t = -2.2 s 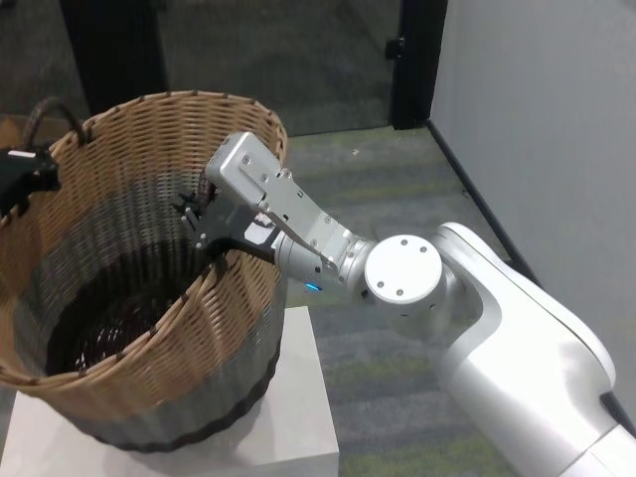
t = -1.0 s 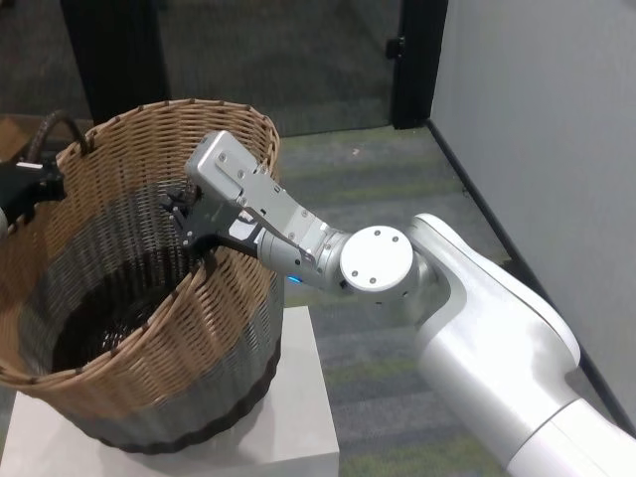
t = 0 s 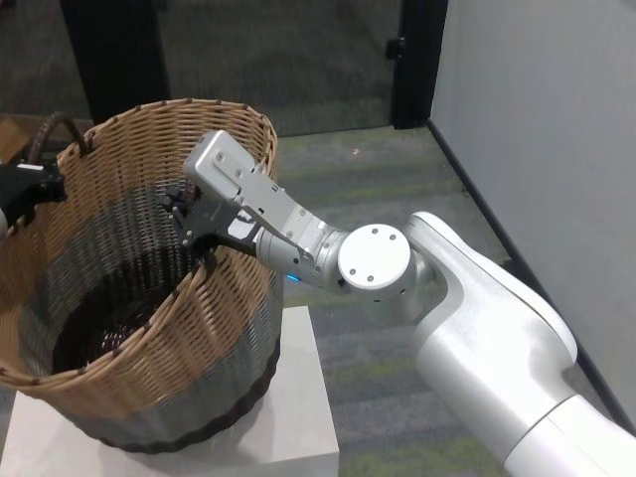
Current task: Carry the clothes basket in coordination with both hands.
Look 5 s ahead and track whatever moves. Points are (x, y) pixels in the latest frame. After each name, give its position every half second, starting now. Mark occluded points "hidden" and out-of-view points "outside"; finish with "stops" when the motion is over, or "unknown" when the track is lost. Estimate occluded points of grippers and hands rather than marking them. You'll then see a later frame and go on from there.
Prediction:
woven wicker clothes basket: (134, 275) (134, 279) (132, 285) (134, 279) (135, 279) (134, 283) (132, 292) (130, 301) (136, 306) (141, 308) (145, 309)

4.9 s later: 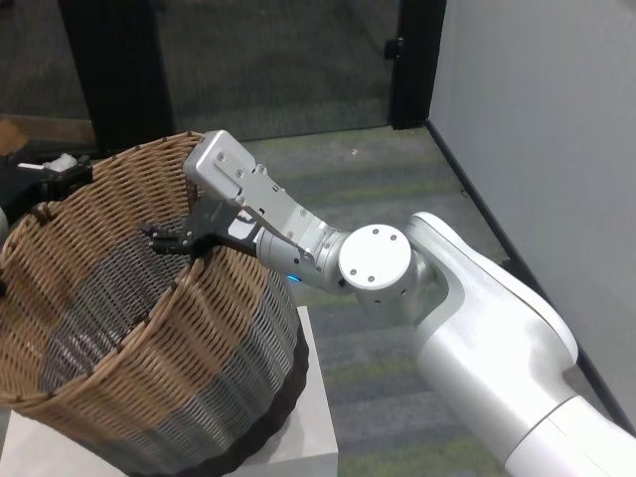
woven wicker clothes basket: (142, 307) (155, 314) (172, 318) (192, 320) (216, 325) (226, 326) stops
robot's left gripper: (50, 159) (50, 159) (50, 159) (50, 159) (50, 159) (50, 159) (51, 158) (87, 106) (116, 94) stops
robot's right gripper: (171, 206) (185, 235) (240, 246) (280, 230) (294, 204) (287, 98) (286, 62) (276, 119) (310, 112) (288, 134) (278, 149)

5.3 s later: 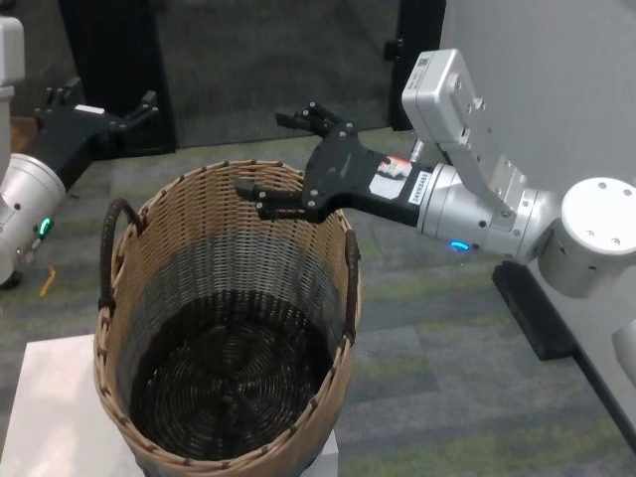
woven wicker clothes basket: (229, 326) (229, 326) (229, 326) (229, 326) (229, 326) (229, 326) (229, 326) (176, 337) (110, 358) (24, 395) (0, 447)
robot's left gripper: (113, 94) (122, 96) (123, 97) (128, 95) (137, 98) (150, 102) stops
robot's right gripper: (269, 157) (266, 151) (282, 149) (332, 132) (345, 116) stops

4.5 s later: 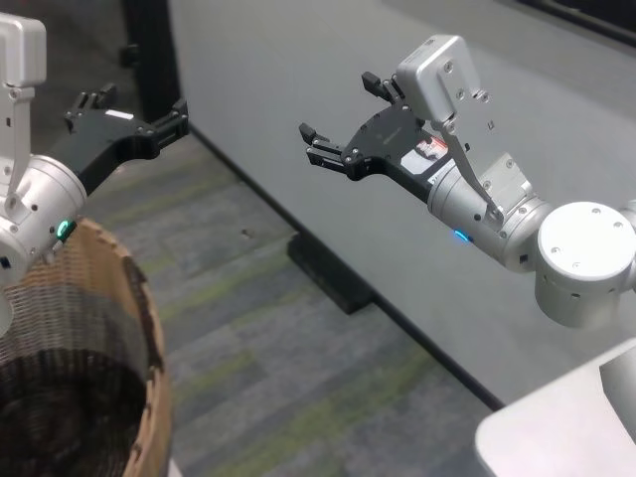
woven wicker clothes basket: (24, 395) (0, 447) hidden hidden hidden hidden hidden hidden hidden hidden hidden
robot's left gripper: (146, 101) (146, 100) (146, 100) (146, 100) (176, 120) (186, 143) (197, 189) stops

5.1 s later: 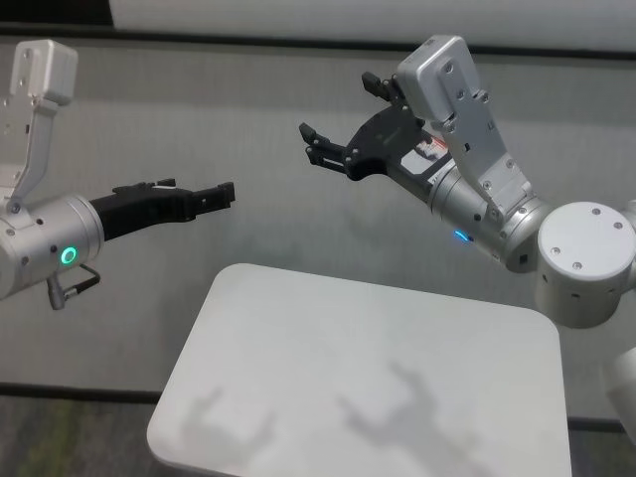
robot's left gripper: (198, 189) (198, 189) (198, 188) (201, 188) (204, 181) (207, 183) (220, 216) (232, 215) (240, 184) (243, 191) (243, 191)
robot's right gripper: (342, 113) (342, 113) (342, 114) (344, 121) (340, 160) (326, 180) (336, 177) (347, 176) (341, 187) stops

